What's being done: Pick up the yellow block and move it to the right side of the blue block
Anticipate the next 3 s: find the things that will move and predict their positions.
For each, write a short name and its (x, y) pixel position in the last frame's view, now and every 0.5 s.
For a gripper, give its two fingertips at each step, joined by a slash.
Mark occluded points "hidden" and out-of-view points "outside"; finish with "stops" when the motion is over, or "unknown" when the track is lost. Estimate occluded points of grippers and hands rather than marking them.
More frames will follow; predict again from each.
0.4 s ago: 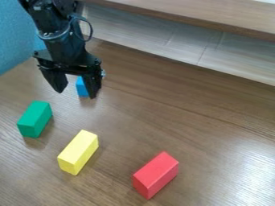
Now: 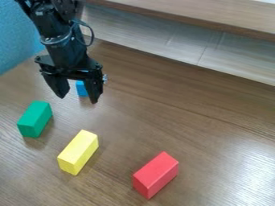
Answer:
yellow block: (78, 152) (78, 152) (78, 152) (77, 152) (76, 152) (97, 111) (127, 86)
black robot gripper: (62, 98)/(94, 103) (62, 116)/(94, 122) (61, 134)/(93, 142) (62, 149)/(92, 157) (64, 151)/(87, 158) (86, 111)/(107, 114) (119, 87)/(137, 89)

